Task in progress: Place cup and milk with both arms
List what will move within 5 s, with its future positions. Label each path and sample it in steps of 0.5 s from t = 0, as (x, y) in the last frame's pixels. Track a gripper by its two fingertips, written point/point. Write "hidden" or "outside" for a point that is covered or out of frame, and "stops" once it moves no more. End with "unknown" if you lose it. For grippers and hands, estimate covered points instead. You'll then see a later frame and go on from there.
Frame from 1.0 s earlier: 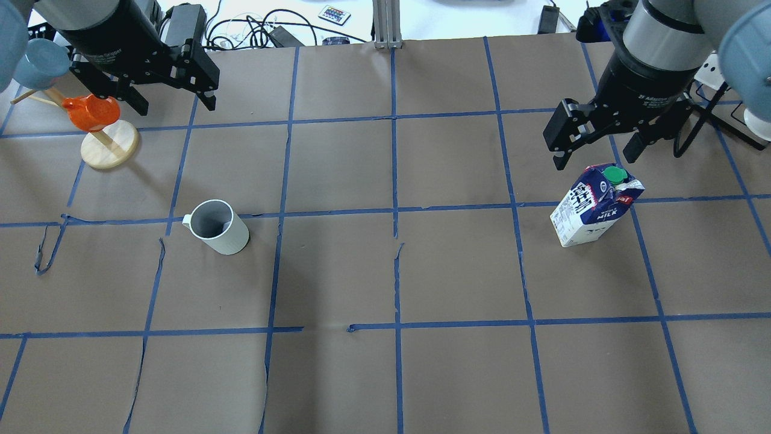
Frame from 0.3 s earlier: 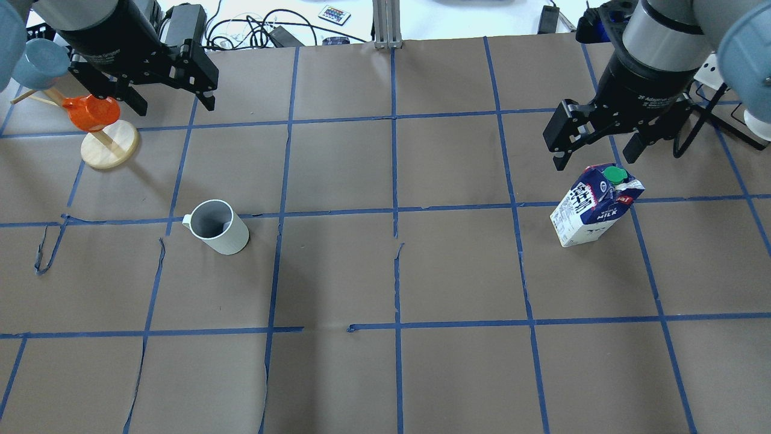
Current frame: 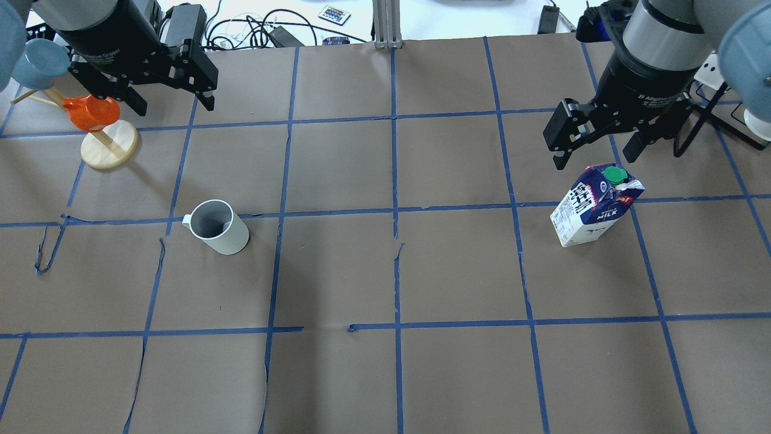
white mug: (218, 227) (218, 227) (218, 227) (218, 227) (218, 227) (218, 227) (218, 226) (211, 222) (234, 206) (275, 205) (329, 217)
robot's left gripper: (147, 111)/(209, 105) (147, 111)/(209, 105) (147, 111)/(209, 105) (145, 112)/(207, 106) (175, 158)/(228, 154) (200, 205)/(244, 210) (210, 217)/(241, 224) (226, 219)/(227, 220) (250, 195)/(252, 195) (335, 185)/(338, 184) (408, 219)/(411, 218)
robot's right gripper: (559, 164)/(623, 159) (560, 164)/(623, 159) (567, 156)/(631, 149) (566, 156)/(630, 150) (579, 160)/(640, 152) (588, 156)/(642, 140) (604, 182)/(653, 166) (594, 181)/(645, 171) (590, 182)/(639, 174) (592, 186)/(631, 180) (594, 188)/(629, 182)

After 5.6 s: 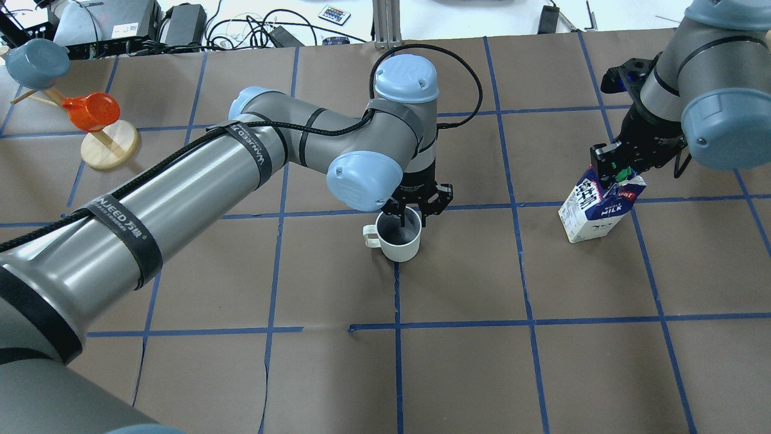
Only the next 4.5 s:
blue and white milk carton: (600, 205) (565, 197) (531, 189) (496, 189) (461, 200) (452, 205) (451, 208) stops
robot's left gripper: (403, 221)/(422, 220) (362, 183)/(412, 178) (278, 160)/(336, 149) (197, 174)/(259, 166) (178, 144)/(239, 137) stops
robot's right gripper: (602, 184)/(623, 180) (598, 169)/(619, 166) (541, 163)/(562, 163) (474, 166)/(495, 166) (449, 178)/(470, 179) (444, 184)/(465, 184) (438, 187)/(459, 187) (431, 184)/(465, 184) (436, 156)/(489, 158) (491, 132)/(549, 140)

